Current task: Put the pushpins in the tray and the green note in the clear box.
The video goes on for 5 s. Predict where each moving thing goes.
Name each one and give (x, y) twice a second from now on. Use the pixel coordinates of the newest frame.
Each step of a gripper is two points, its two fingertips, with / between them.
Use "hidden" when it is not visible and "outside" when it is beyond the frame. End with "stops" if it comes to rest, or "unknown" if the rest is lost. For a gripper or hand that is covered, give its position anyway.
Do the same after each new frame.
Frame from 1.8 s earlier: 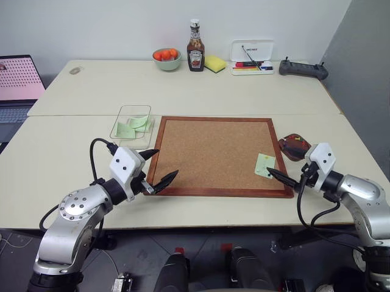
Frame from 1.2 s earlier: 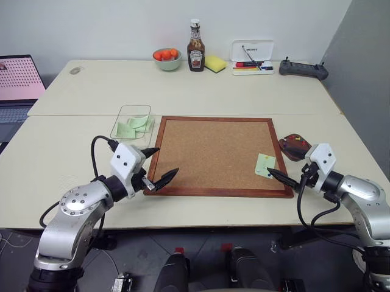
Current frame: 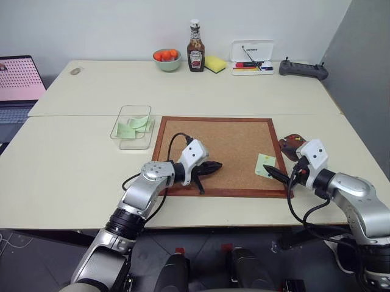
yellow pushpin: (267, 159) hidden hidden hidden hidden hidden hidden hidden (298, 150) stops
left gripper: (222, 164)/(222, 165) (223, 168)/(223, 170) (224, 171)/(224, 173) (225, 173)/(225, 175) (225, 175)/(225, 177) (225, 176)/(225, 178) stops
right gripper: (263, 165)/(281, 147) (264, 161)/(277, 148) (265, 157)/(272, 150) (268, 152)/(273, 148) (272, 148)/(273, 145) (289, 147)/(290, 145) (292, 151)/(295, 146) (294, 149)/(306, 136) (277, 164)/(293, 147) (266, 176)/(275, 166) (268, 176)/(271, 173)

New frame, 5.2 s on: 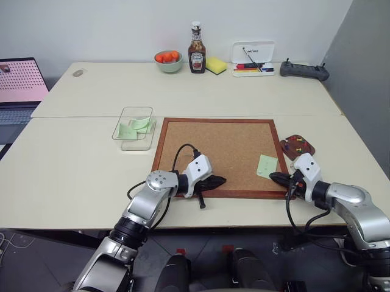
right gripper: (269, 176)/(270, 174) (268, 165)/(269, 163) (285, 158)/(285, 156) (295, 147)/(296, 145) (294, 150)/(299, 144) (278, 165)/(294, 151) (253, 175)/(266, 160) (256, 172)/(260, 167) (257, 173)/(258, 172) (260, 163)/(261, 161) (272, 155)/(272, 153)

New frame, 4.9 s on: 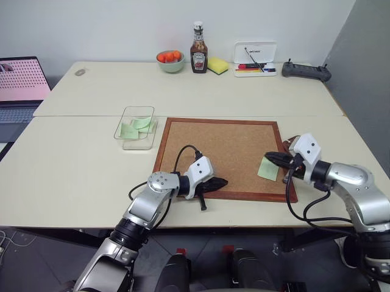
green note: (268, 169) (268, 169) (268, 169) (268, 169) (268, 169) (268, 169) (265, 169) (258, 164) (250, 160) (248, 160) (247, 162)
left gripper: (228, 181)/(228, 182) (228, 181)/(228, 182) (228, 181)/(228, 182) (228, 181)/(228, 182) (224, 161)/(228, 170) (219, 155)/(224, 169) (221, 154)/(225, 168) (233, 159)/(233, 163) (237, 158)/(238, 162) (240, 152)/(244, 163) (243, 152)/(250, 164)
right gripper: (264, 156)/(265, 154) (300, 151)/(302, 149) (299, 154)/(303, 150) (292, 157)/(306, 144) (279, 163)/(296, 147) (268, 167)/(277, 155) (267, 163)/(270, 159) (262, 156)/(263, 153) (255, 153)/(255, 150) (252, 152)/(252, 150) (251, 153)/(251, 151)

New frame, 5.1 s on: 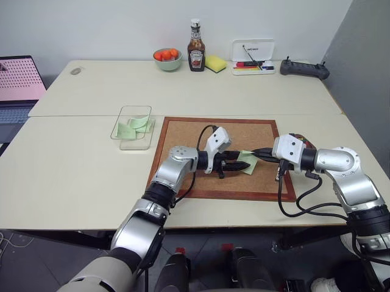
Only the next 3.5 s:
green note: (247, 162) (245, 161) (243, 160) (219, 148) (160, 125) (138, 118) (138, 123) (138, 124)
left gripper: (244, 153)/(250, 165) (247, 160)/(249, 162) (244, 159)/(246, 161) (221, 148)/(222, 149) (159, 124)/(160, 126) (130, 113)/(139, 116) (121, 106)/(142, 114) (119, 99)/(144, 109)
right gripper: (250, 153)/(251, 151) (248, 153)/(249, 150) (244, 158)/(247, 147) (243, 163)/(251, 135) (231, 158)/(240, 130) (226, 156)/(235, 128) (227, 156)/(236, 129) (229, 156)/(239, 130)

